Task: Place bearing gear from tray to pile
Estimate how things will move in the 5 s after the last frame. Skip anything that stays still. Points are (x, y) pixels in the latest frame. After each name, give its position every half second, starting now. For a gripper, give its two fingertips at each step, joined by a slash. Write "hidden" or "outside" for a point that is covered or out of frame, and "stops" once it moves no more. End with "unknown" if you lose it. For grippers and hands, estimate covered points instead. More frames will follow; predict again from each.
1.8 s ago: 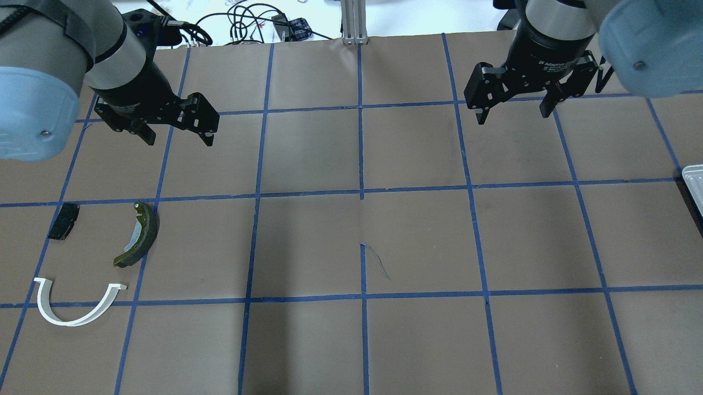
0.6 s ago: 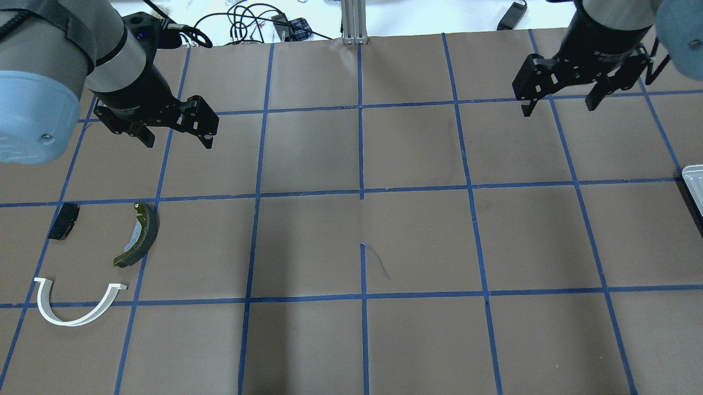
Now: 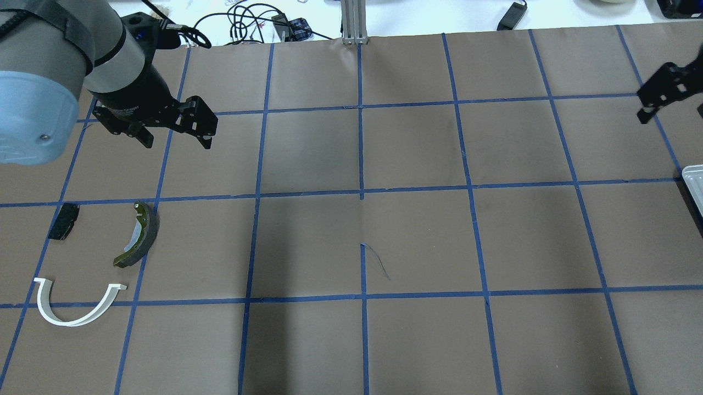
small black bearing gear: hidden hidden hidden hidden hidden hidden hidden hidden (659, 145) (512, 154) (377, 178)
robot's left gripper: (155, 144)/(208, 144) (152, 143)/(205, 143) (147, 143)/(200, 143) (141, 144)/(195, 144) (142, 143)/(195, 143) (140, 139)/(195, 139) (142, 137)/(196, 136) (153, 139)/(206, 137) (151, 142)/(204, 141) (145, 143)/(199, 143) (144, 146)/(198, 146)
robot's right gripper: (649, 114)/outside outside outside outside outside outside outside outside (680, 139)/(688, 138) (499, 135)/(506, 134) (379, 183)/(385, 182)

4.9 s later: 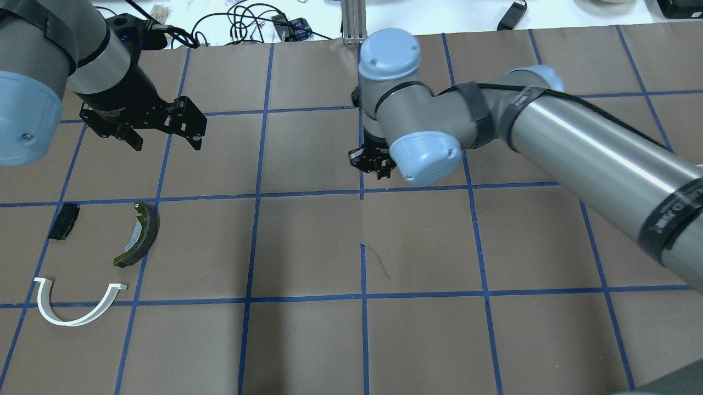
small black bearing gear: (382, 174) (335, 207) (332, 212) (333, 213) (334, 214) (334, 214) (334, 214) (334, 214) (332, 213) (323, 193) (245, 158)
robot's left gripper: (144, 146)/(198, 146) (145, 147)/(198, 146) (146, 146)/(199, 145) (167, 152)/(218, 150) (243, 173)/(289, 168) (292, 199)/(332, 191) (312, 212)/(349, 204) (319, 215)/(345, 211) (328, 215)/(336, 213) (321, 194)/(327, 193) (246, 157)/(253, 157)
robot's right gripper: (389, 177)/(395, 175) (342, 210)/(349, 208) (336, 199)/(360, 191) (429, 135)/(471, 122) (600, 110)/(647, 97) outside outside outside outside outside outside

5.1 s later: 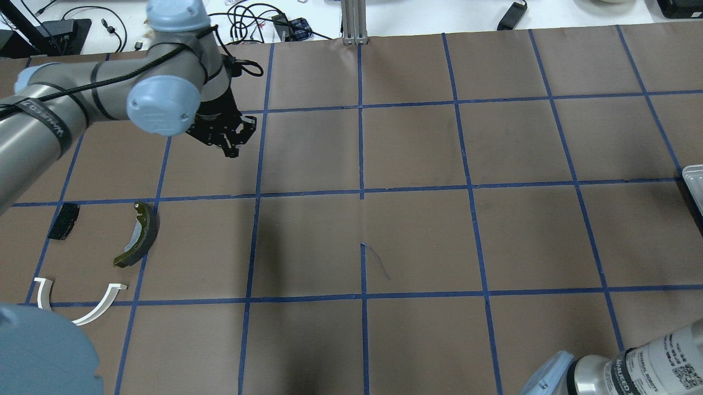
small black bearing gear: (232, 153) (186, 176) (141, 200) (95, 223) (108, 231) (122, 235) stops
small black bearing gear: hidden hidden hidden (401, 172) (344, 207) (337, 212) stops
robot's left gripper: (231, 154)/(237, 154) (145, 164)/(151, 164) (98, 195)/(104, 195) (93, 223)/(99, 223) (105, 232)/(111, 232) (108, 234)/(114, 233) (85, 216)/(119, 216) (126, 167)/(167, 168) (219, 167)/(261, 163) (282, 184)/(322, 177) (311, 203)/(347, 198)
robot's right gripper: outside (700, 166)/outside (543, 150)/(553, 149) (407, 173)/(417, 173) (350, 211)/(360, 210) (342, 210)/(358, 209) (348, 167)/(388, 163) (420, 112)/(466, 108) (467, 90)/(523, 83) (475, 112)/(530, 102) (485, 113)/(541, 103)

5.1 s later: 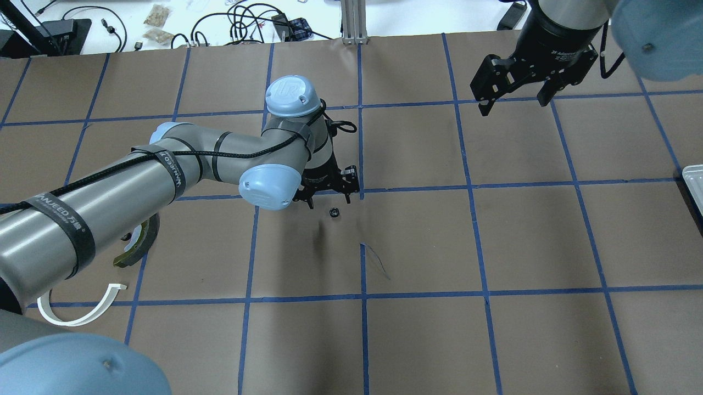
small black bearing gear: (335, 213) (335, 213) (334, 212) (330, 203) (291, 177) (202, 153) (119, 173) (87, 202) (89, 224) (92, 233) (96, 240)
robot's left gripper: (312, 205)/(348, 200) (318, 210)/(346, 206) (320, 210)/(345, 207) (328, 207)/(337, 206) (297, 173)/(307, 172) (198, 148)/(208, 147) (99, 169)/(108, 170) (84, 203)/(92, 203) (86, 222)/(94, 223) (89, 231)/(97, 232) (86, 234)/(96, 236)

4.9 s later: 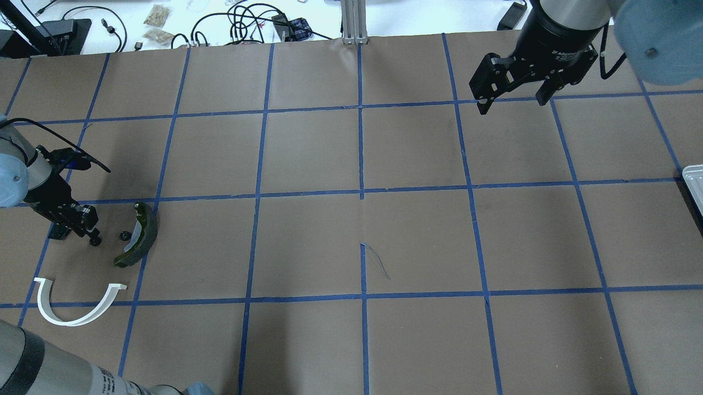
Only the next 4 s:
robot's left gripper: (86, 234)/(95, 236) (75, 222)/(101, 225) (82, 168)/(123, 169) (134, 124)/(183, 126) (159, 131)/(210, 130) (162, 153)/(214, 151) (157, 160)/(210, 160) (151, 156)/(205, 156) (149, 156)/(205, 156)

